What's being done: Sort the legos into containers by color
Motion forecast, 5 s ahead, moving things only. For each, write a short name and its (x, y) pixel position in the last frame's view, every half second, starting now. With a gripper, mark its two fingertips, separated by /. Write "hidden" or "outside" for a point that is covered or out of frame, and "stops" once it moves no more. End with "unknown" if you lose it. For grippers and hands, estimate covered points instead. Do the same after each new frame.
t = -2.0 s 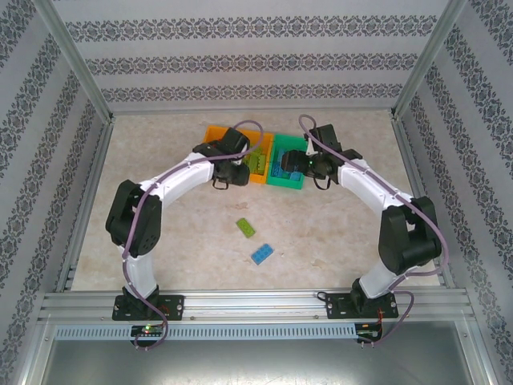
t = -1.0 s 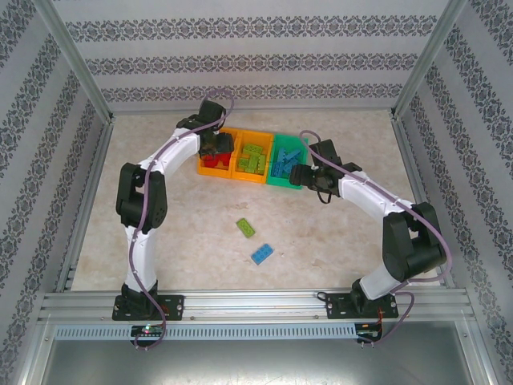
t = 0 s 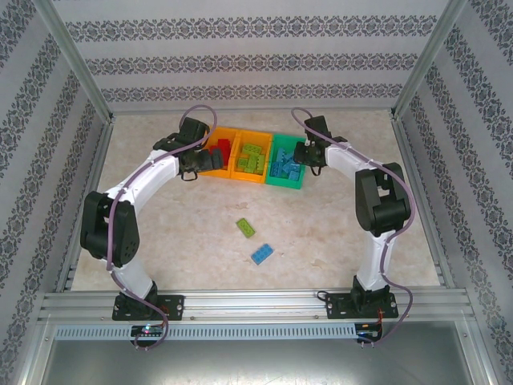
green lego brick: (245, 228) (245, 228) (245, 228) (245, 228) (245, 228) hidden hidden hidden hidden (252, 171) (252, 171)
orange bin with red legos: (218, 152) (217, 164) (216, 166) stops
orange bin with green legos: (252, 156) (252, 165) stops
robot's left gripper: (188, 166)/(215, 162) (199, 190)/(223, 179) (212, 185)/(232, 169) (217, 175)/(237, 159) (204, 167)/(226, 153) (172, 180)/(194, 164) (166, 186)/(188, 169) (166, 188)/(188, 171) (168, 190)/(190, 174) (170, 191)/(192, 175) (172, 192)/(194, 176)
robot's right gripper: (298, 157)/(304, 158) (300, 162)/(303, 162) (300, 162)/(302, 163) (299, 164)/(303, 164) (289, 166)/(310, 165) (245, 224)/(262, 212) (245, 235)/(255, 227) (247, 195)/(255, 192) (246, 160)/(258, 159) (243, 178)/(264, 173) (255, 243)/(277, 229)

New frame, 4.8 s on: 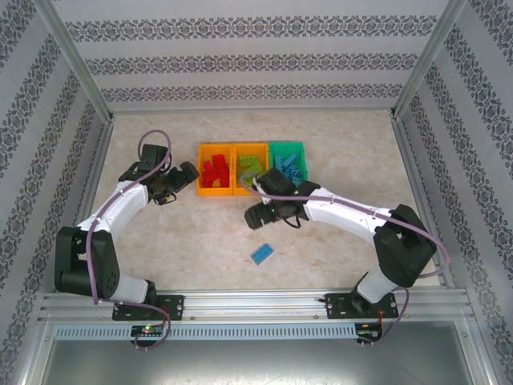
blue lego brick: (261, 254) (261, 254) hidden hidden hidden (283, 162) stops
robot's left gripper: (172, 192)/(194, 176) (173, 192)/(194, 176) (173, 193)/(194, 177) (172, 193)/(194, 177) (171, 192)/(193, 177) (171, 192)/(193, 177) (169, 192)/(192, 177) (148, 180)/(174, 168) (129, 194)/(157, 183) (129, 188)/(158, 179) (154, 185)/(181, 185)
robot's right gripper: (252, 219)/(273, 209) (250, 261)/(270, 243) (255, 264)/(271, 249) (261, 222)/(278, 214) (277, 163)/(293, 163) (274, 156)/(295, 157) (282, 155)/(309, 155) (325, 162)/(354, 163) (335, 159)/(364, 160) (337, 175)/(365, 178) (335, 174)/(363, 176)

